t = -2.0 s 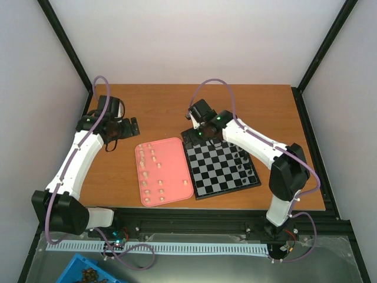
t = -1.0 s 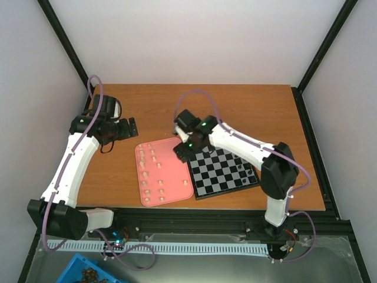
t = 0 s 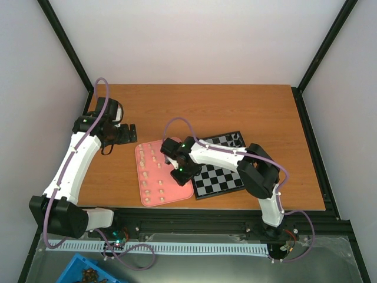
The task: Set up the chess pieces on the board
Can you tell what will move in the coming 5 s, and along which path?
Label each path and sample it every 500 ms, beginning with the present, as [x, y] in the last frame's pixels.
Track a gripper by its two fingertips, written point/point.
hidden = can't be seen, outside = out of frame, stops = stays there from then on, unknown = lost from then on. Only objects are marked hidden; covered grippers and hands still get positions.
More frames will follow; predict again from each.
robot's right gripper: [180, 185]/[187, 179] [183, 185]/[187, 181] [184, 181]/[186, 180] [190, 140]/[192, 139] [196, 143]/[197, 142] [196, 144]/[197, 143] [196, 145]/[197, 144] [194, 147]/[200, 145] [186, 145]/[198, 139] [152, 167]/[163, 159] [155, 171]/[163, 165]

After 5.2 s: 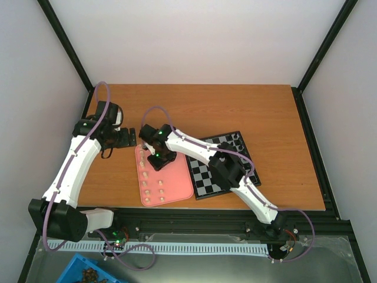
robot's right gripper: [156, 171]/[163, 166] [159, 168]/[161, 166] [164, 162]/[166, 161] [199, 147]/[200, 147] [200, 150]/[201, 150] [200, 151]/[201, 150] [199, 150]/[200, 149] [194, 151]/[203, 147] [163, 146]/[175, 139] [151, 163]/[160, 157] [150, 161]/[157, 157]

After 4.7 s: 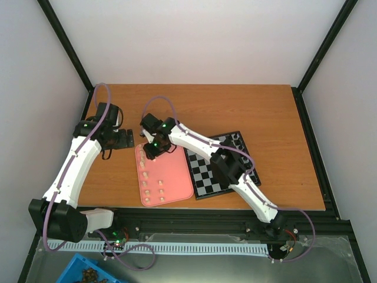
white chess pawn: [154, 159] hidden hidden hidden hidden hidden hidden hidden hidden [200, 156] [200, 156]
robot's right gripper: [148, 159]/[156, 154] [151, 161]/[157, 157] [154, 161]/[156, 159] [165, 157]/[166, 157] [202, 155]/[204, 155] [201, 157]/[203, 157] [198, 156]/[200, 156] [199, 157]/[201, 157] [197, 159]/[204, 156] [184, 146]/[196, 141] [152, 150]/[162, 145]

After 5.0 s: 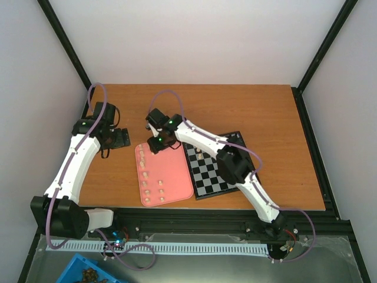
robot's left gripper: [101, 146]/[125, 141] [100, 145]/[124, 139] [100, 145]/[124, 139] [100, 145]/[124, 139] [110, 144]/[133, 139] [136, 146]/[151, 144] [145, 146]/[159, 144] stops
robot's right gripper: [152, 151]/[162, 145] [148, 152]/[156, 148] [150, 153]/[154, 151] [153, 152]/[154, 151] [173, 139]/[175, 139] [200, 152]/[202, 151] [204, 156]/[206, 155] [202, 161]/[203, 161] stops

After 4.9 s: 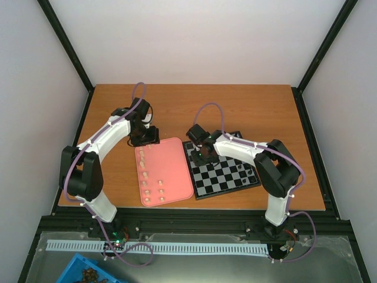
white chess pawn: [150, 146] [150, 146] [150, 146] hidden hidden [150, 146] [150, 146] [151, 146] [169, 149] hidden hidden
robot's left gripper: [147, 144]/[160, 143] [147, 144]/[160, 143] [147, 147]/[160, 145] [148, 149]/[160, 147] [148, 149]/[158, 147] [147, 147]/[155, 145] [148, 147]/[153, 146] [151, 146]/[152, 146] [177, 152]/[179, 152] [204, 172]/[206, 173] [205, 169]/[206, 169]
robot's right gripper: [200, 161]/[202, 161] [197, 165]/[206, 162] [199, 155]/[212, 151] [204, 152]/[217, 149] [207, 151]/[219, 148] [206, 150]/[219, 147] [206, 150]/[218, 147] [206, 150]/[218, 147] [216, 148]/[228, 146] [231, 142]/[244, 142] [234, 140]/[248, 140]

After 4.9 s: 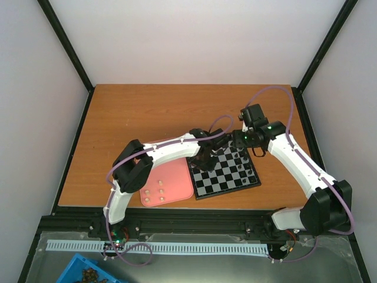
robot's left gripper: [204, 169]/[205, 169] [204, 168]/[206, 169] [203, 166]/[204, 167] [202, 167]/[205, 168] [198, 165]/[206, 169] [175, 148]/[188, 150] [110, 141]/[127, 132] stops
robot's right gripper: [234, 140]/[248, 140] [236, 142]/[249, 142] [236, 143]/[249, 142] [236, 143]/[249, 142] [235, 143]/[249, 142] [227, 148]/[241, 146] [167, 171]/[179, 163] [157, 183]/[166, 176] [159, 185]/[165, 181] [162, 181]/[163, 181] [190, 162]/[192, 161]

